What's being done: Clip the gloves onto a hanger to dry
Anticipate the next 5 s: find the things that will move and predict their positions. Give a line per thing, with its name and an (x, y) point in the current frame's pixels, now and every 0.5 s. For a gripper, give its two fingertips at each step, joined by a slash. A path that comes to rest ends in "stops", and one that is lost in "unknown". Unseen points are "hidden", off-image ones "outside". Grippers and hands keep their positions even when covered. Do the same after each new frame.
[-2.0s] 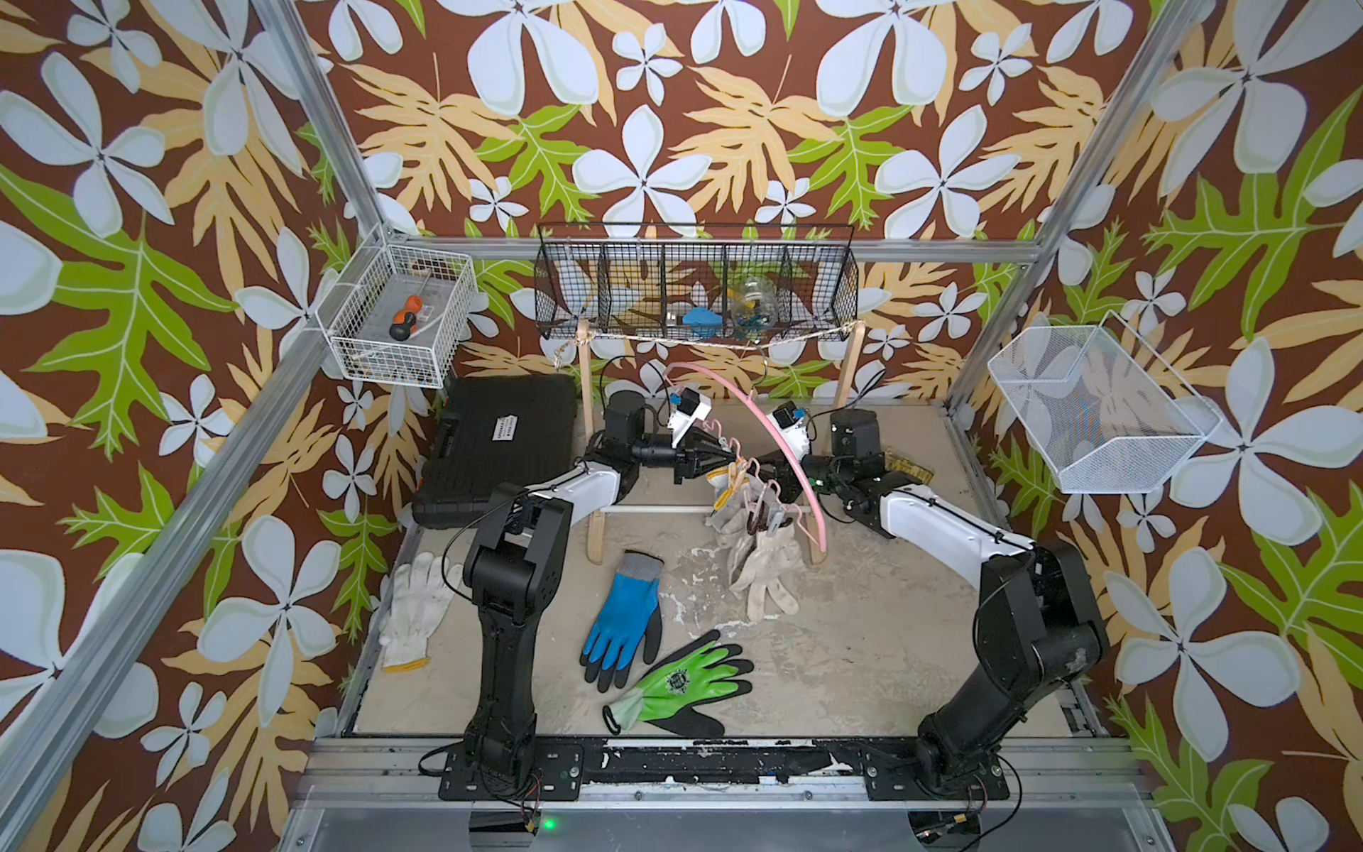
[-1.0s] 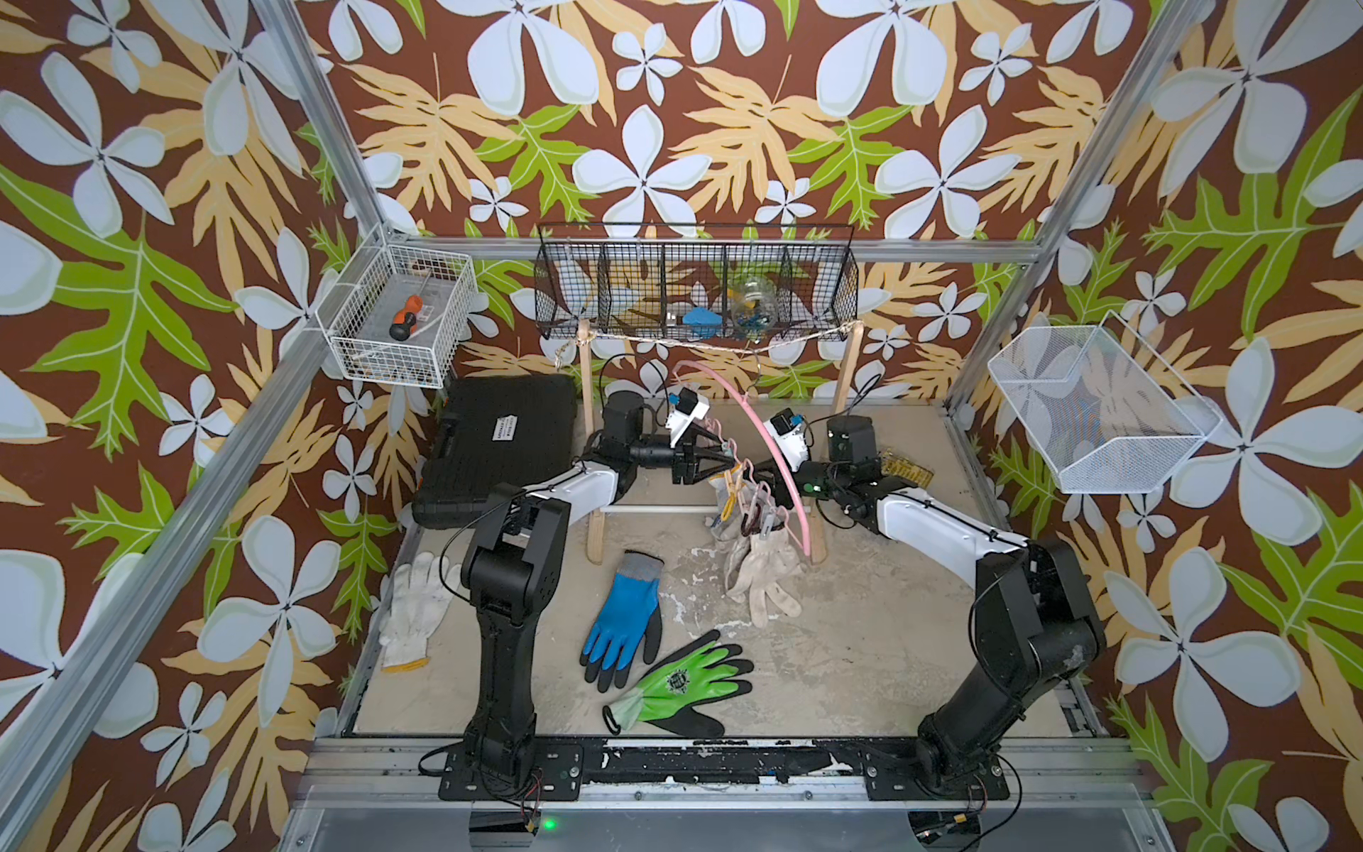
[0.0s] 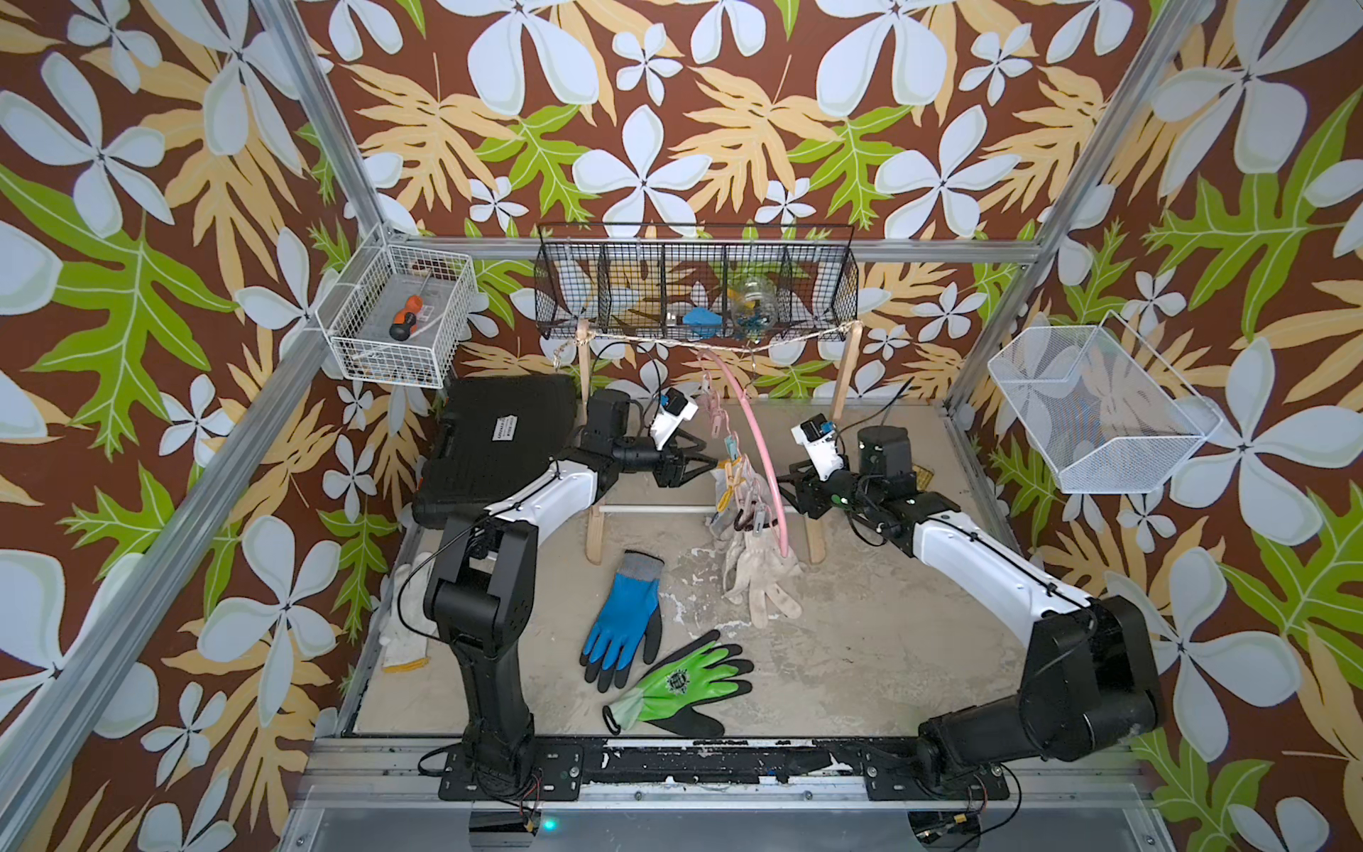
green and black glove: (681, 686) (681, 686) (681, 686) (681, 686) (681, 686) (681, 686) (692, 683) (764, 672) (826, 591) (816, 547) (795, 537)
robot's left gripper: (705, 445)/(716, 463) (686, 471)/(702, 485) (647, 520)/(670, 530) (639, 530)/(665, 539) (628, 528)/(655, 534) (631, 529)/(658, 535) (634, 533)/(660, 539) (643, 521)/(668, 528) (664, 497)/(686, 505) (679, 460)/(700, 468) (697, 439)/(716, 448)
robot's right gripper: (771, 482)/(788, 470) (795, 517)/(816, 506) (782, 594)/(802, 582) (712, 714)/(722, 677) (650, 749)/(656, 714) (636, 731)/(638, 699) (632, 710)/(633, 708) (715, 664)/(716, 662) (828, 544)/(829, 543) (798, 505)/(800, 504) (788, 490)/(789, 489)

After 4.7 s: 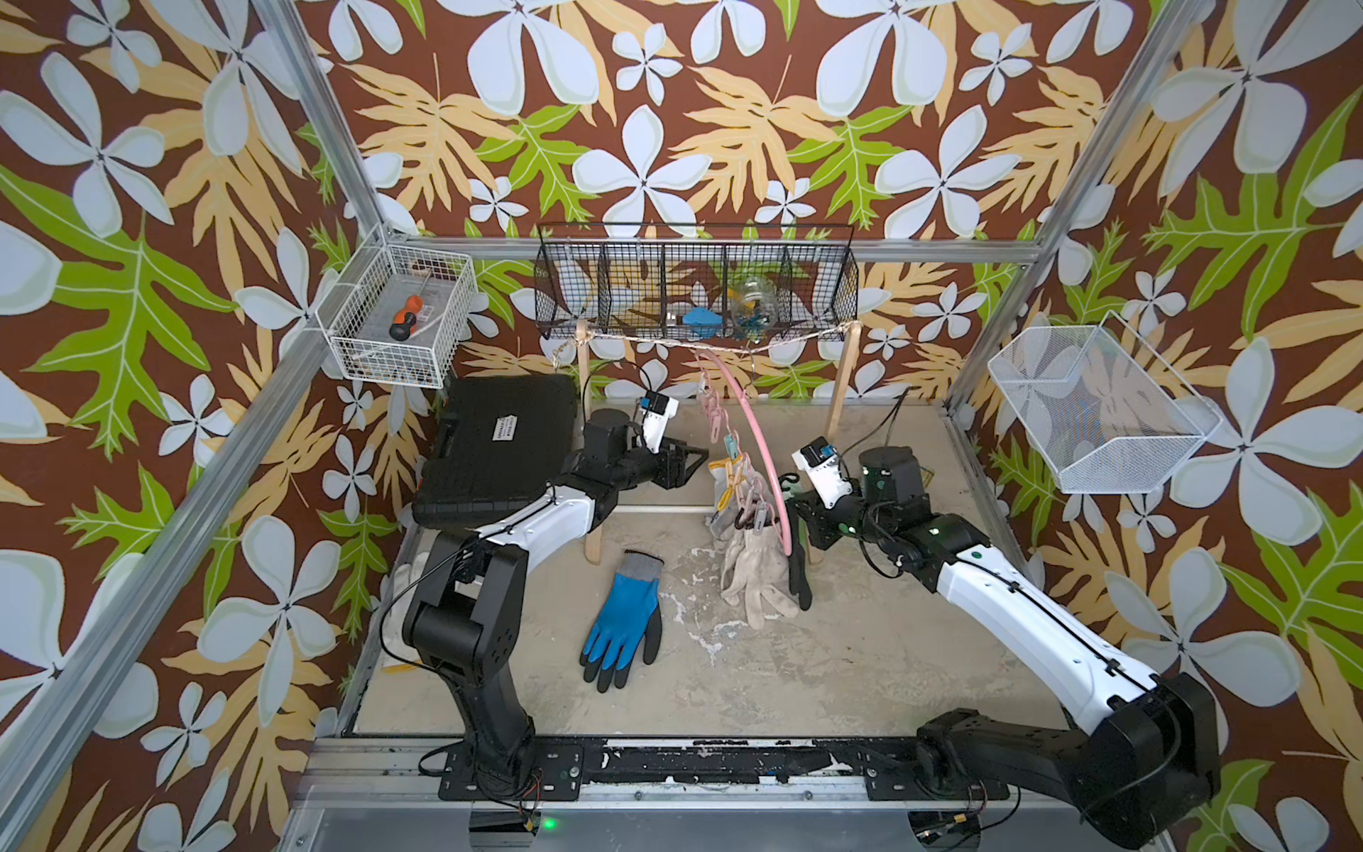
green and black glove: (797, 543) (794, 532) (792, 522) (792, 520) (792, 520) (792, 520) (792, 520) (792, 512) (789, 505) (784, 498) (768, 491)
beige work glove: (758, 573) (760, 571) (762, 568) (762, 567) (762, 567) (762, 567) (762, 567) (764, 564) (770, 559) stops
robot's left gripper: (687, 446)/(708, 455) (701, 432)/(720, 442) (702, 418)/(720, 426) (714, 413)/(727, 421) (718, 414)/(728, 421) (717, 417)/(728, 424) (719, 419)/(726, 424) (723, 415)/(728, 419) (721, 424)/(725, 430) stops
robot's right gripper: (788, 503)/(790, 502) (789, 485)/(790, 484) (783, 477)/(785, 476) (782, 475)/(784, 474) (782, 475)/(783, 474) (781, 474)/(783, 473) (781, 474)/(782, 473) (779, 471)/(781, 470) (775, 460)/(776, 459) (770, 450)/(771, 449) (748, 458)/(750, 457)

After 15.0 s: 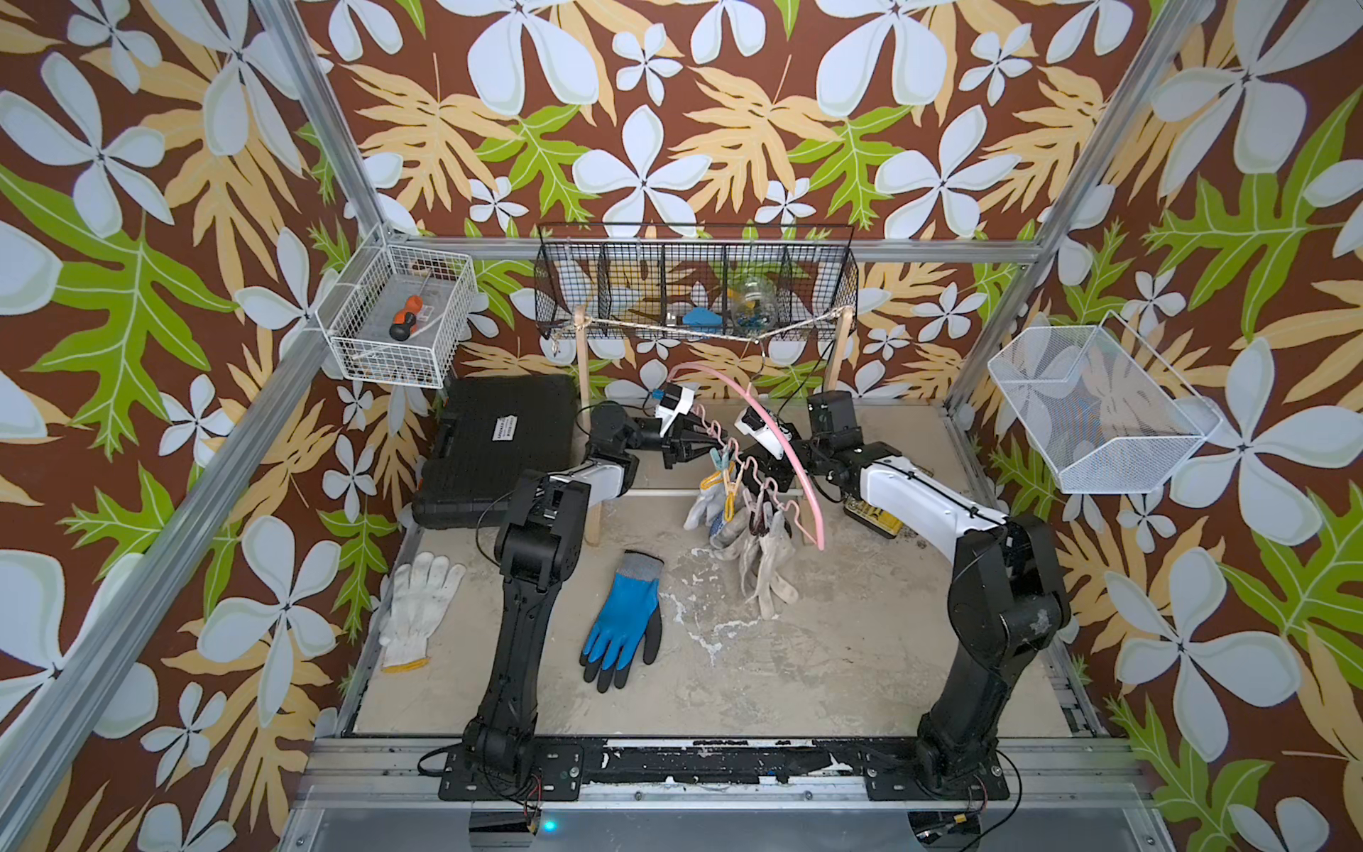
robot's left gripper: (727, 434)/(726, 443) (727, 432)/(726, 444) (727, 429)/(725, 446) (723, 424)/(722, 445) (722, 424)/(721, 441) (717, 424)/(717, 438) (711, 426)/(713, 440) (701, 419)/(710, 433) (707, 415)/(717, 429) stops

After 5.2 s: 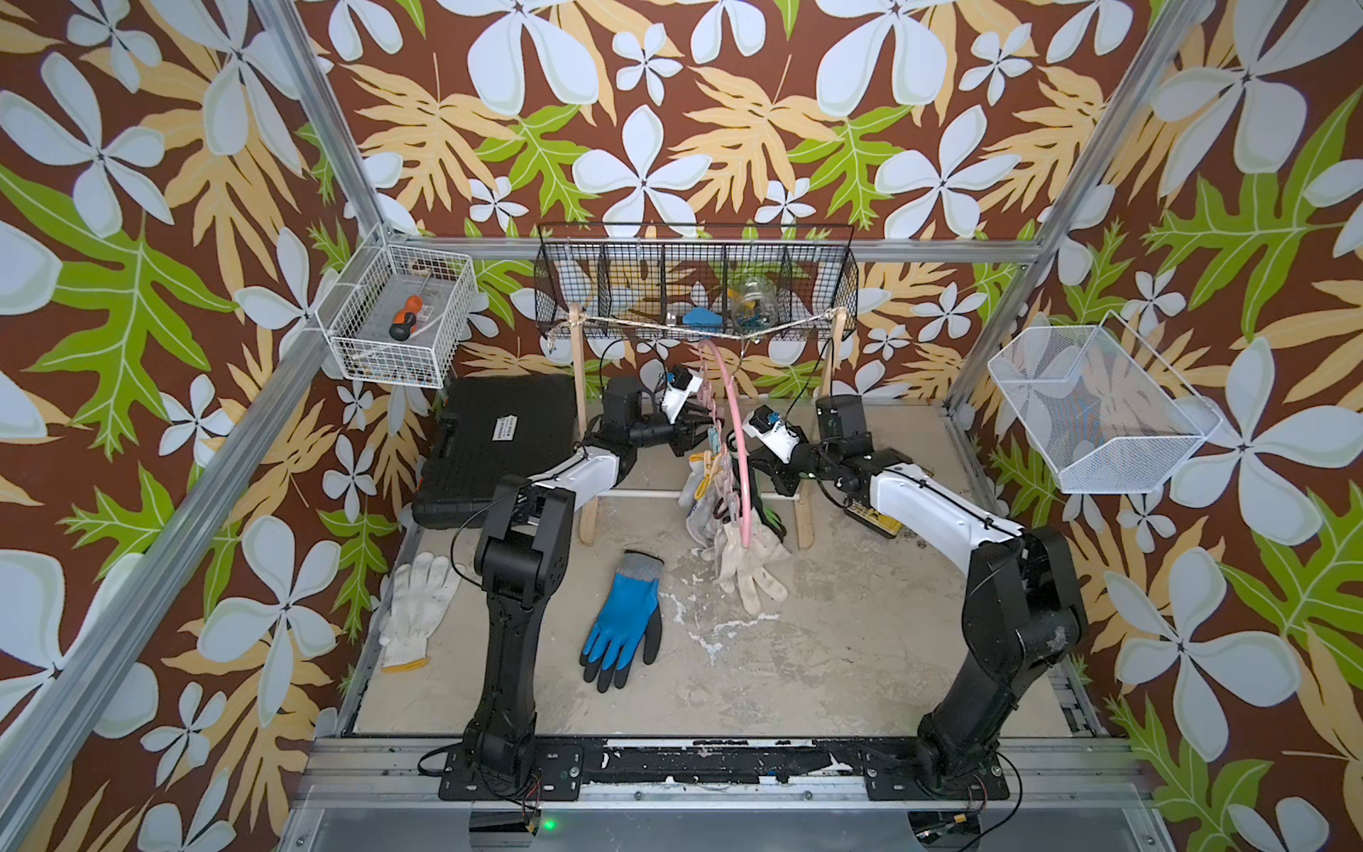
beige work glove: (747, 564) (728, 562) (726, 560) (726, 560) (726, 560) (726, 560) (726, 560) (726, 560) (726, 560) (724, 555) (720, 547)

